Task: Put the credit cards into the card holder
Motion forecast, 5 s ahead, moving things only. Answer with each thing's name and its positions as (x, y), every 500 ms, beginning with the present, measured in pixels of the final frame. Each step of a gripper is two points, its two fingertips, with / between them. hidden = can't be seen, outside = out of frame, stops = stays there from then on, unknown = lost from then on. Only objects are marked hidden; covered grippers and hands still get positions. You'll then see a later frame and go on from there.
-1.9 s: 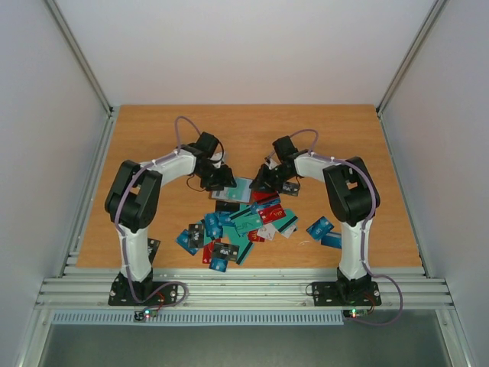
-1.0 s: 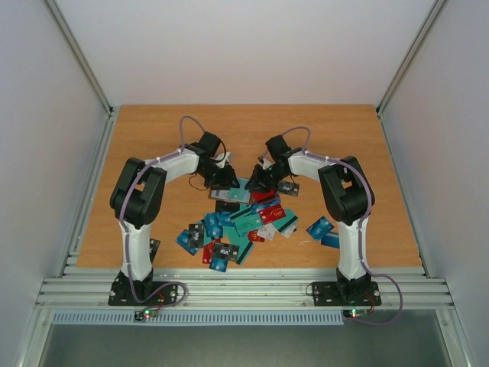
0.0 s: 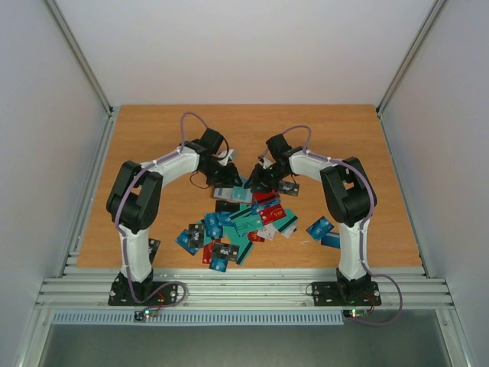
teal credit card: (241, 190) (242, 190) (242, 190) (243, 190) (243, 190) (243, 190) (243, 190) (243, 190) (243, 189) (233, 187) (227, 186)
robot's left gripper: (235, 186)/(242, 185) (236, 185)/(242, 185) (241, 187)/(242, 187) (241, 189)/(241, 189) (240, 187)/(242, 186) (239, 184)/(240, 184) (238, 189)/(238, 189) (238, 189)/(238, 189) (239, 188)/(239, 188) (222, 165)/(222, 165) (208, 168)/(208, 168)
robot's right gripper: (244, 186)/(249, 187) (245, 186)/(251, 187) (246, 185)/(251, 186) (246, 184)/(252, 185) (247, 186)/(253, 187) (247, 184)/(252, 184) (247, 184)/(252, 184) (245, 183)/(250, 184) (243, 182)/(248, 183) (234, 174)/(238, 175) (223, 173)/(228, 173)

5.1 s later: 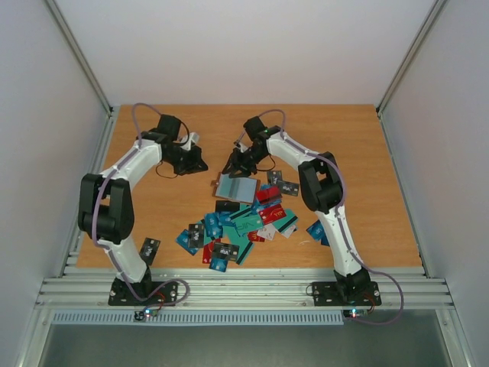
blue VIP card: (219, 259) (219, 259) (219, 259) (219, 259) (219, 259) (219, 259) (219, 259) (219, 259) (221, 259) (228, 256) (252, 230)
robot's left gripper: (207, 168)/(207, 168) (187, 171)/(205, 168) (166, 203)/(191, 197) (173, 222)/(193, 217) (193, 242)/(204, 241) (201, 249)/(209, 248) (207, 256)/(213, 255) (211, 261)/(217, 260) (214, 262)/(218, 261) (210, 259)/(219, 258) (209, 237)/(225, 236)
robot's right gripper: (223, 172)/(228, 173) (237, 168)/(245, 167) (240, 195)/(251, 192) (234, 238)/(248, 234) (233, 266)/(246, 264) (219, 274)/(231, 272) (214, 271)/(225, 271) (213, 271)/(220, 271) (218, 271)/(221, 271) (222, 267)/(222, 267) (249, 247)/(249, 247)

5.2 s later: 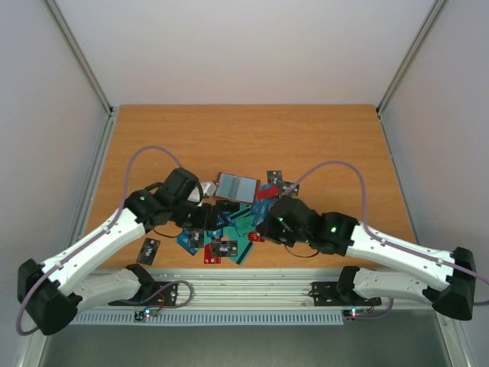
blue VIP card: (263, 212) (248, 178) (237, 172) (229, 171) (222, 185) (224, 185) (229, 178) stops
robot's left gripper: (213, 223)/(228, 224) (226, 190)/(237, 191) (227, 167)/(229, 166) (227, 165)/(227, 165) (218, 177)/(218, 177) (224, 181)/(224, 181) (231, 174)/(231, 174) (230, 175)/(230, 175) (232, 173)/(232, 173) (232, 173)/(232, 173) (232, 177)/(232, 177)
robot's right gripper: (256, 227)/(256, 227) (246, 198)/(246, 198) (236, 192)/(236, 192) (230, 192)/(231, 188) (247, 195)/(256, 190) (256, 192)/(266, 193) (249, 181)/(258, 184) (248, 178)/(256, 181) (249, 185)/(256, 188) (250, 182)/(257, 185) (249, 181)/(255, 183)

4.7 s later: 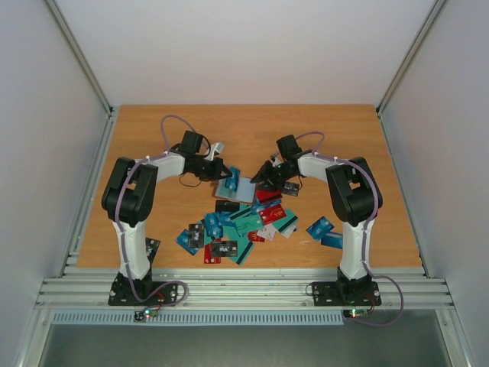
blue VIP card: (232, 179) (232, 180) (233, 183) (232, 184) (230, 186) (230, 187) (232, 188) (232, 189) (231, 192) (233, 191) (234, 190)
robot's left gripper: (232, 175)/(232, 175) (232, 177)/(232, 177) (233, 180)/(233, 180) (231, 182)/(231, 182) (228, 182)/(228, 182) (230, 182)/(230, 182) (232, 184)/(232, 184) (232, 186)/(232, 186) (231, 189)/(231, 189) (234, 187)/(234, 187) (236, 185)/(236, 185)

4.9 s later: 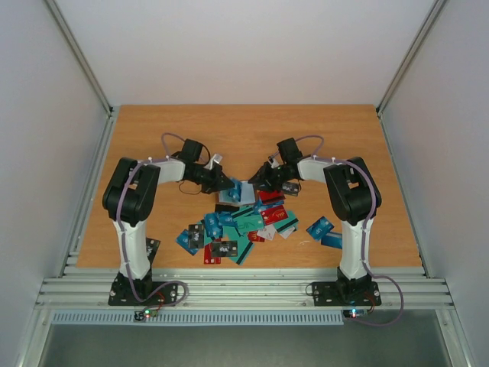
brown card holder with clear sleeves: (237, 193) (234, 186) (234, 186) (235, 186) (234, 185) (227, 182) (222, 180) stops
blue VIP card: (235, 190) (232, 185) (223, 181) (227, 181) (228, 182) (226, 177) (220, 170) (216, 172) (215, 175) (217, 177) (218, 179)
teal credit card: (227, 193) (224, 183) (224, 182) (227, 181) (226, 179) (218, 179) (212, 180) stops
robot's left gripper: (235, 186)/(235, 186) (232, 181)/(232, 181) (223, 176)/(223, 176) (227, 176)/(227, 176) (228, 176)/(228, 176) (226, 178)/(226, 178) (212, 164)/(212, 164) (211, 172)/(211, 172) (214, 169)/(214, 169) (215, 174)/(215, 174) (216, 176)/(216, 176)
robot's right gripper: (248, 182)/(252, 184) (248, 184)/(253, 186) (248, 185)/(253, 188) (250, 190)/(255, 192) (244, 197)/(250, 199) (240, 186)/(245, 188) (239, 176)/(244, 178) stops

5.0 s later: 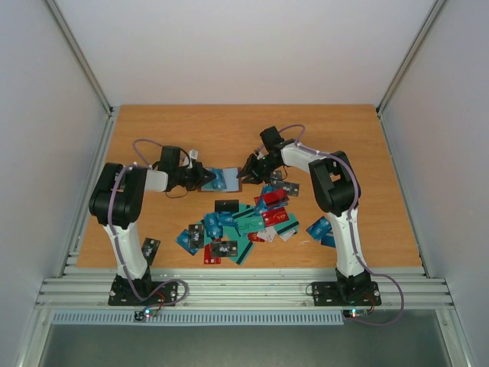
brown card holder with clear sleeves: (220, 180) (219, 180) (221, 179) (219, 180) (215, 182) (209, 183) (202, 184) (202, 184) (202, 184) (205, 183) (214, 183)
blue VIP card: (218, 179) (219, 180) (221, 178) (220, 179) (217, 181) (211, 182) (205, 183) (206, 183) (207, 183) (213, 182) (222, 182)
teal credit card: (210, 180) (209, 180) (211, 178) (208, 180) (204, 182) (198, 182) (191, 183) (191, 183) (191, 183) (195, 183) (204, 184)
robot's left gripper: (216, 176)/(216, 176) (218, 177)/(218, 177) (221, 175)/(221, 175) (222, 178)/(226, 176) (214, 181)/(228, 174) (207, 181)/(228, 176) (198, 180)/(222, 178) (195, 178)/(219, 178) (199, 185)/(221, 183) (208, 183)/(228, 179) (217, 182)/(235, 176)
robot's right gripper: (236, 176)/(241, 179) (236, 176)/(240, 178) (236, 175)/(240, 178) (236, 176)/(241, 178) (235, 177)/(239, 179) (234, 177)/(238, 179) (231, 178)/(235, 180) (229, 178)/(234, 181) (226, 182)/(231, 184) (223, 183)/(228, 185) (233, 181)/(238, 183)

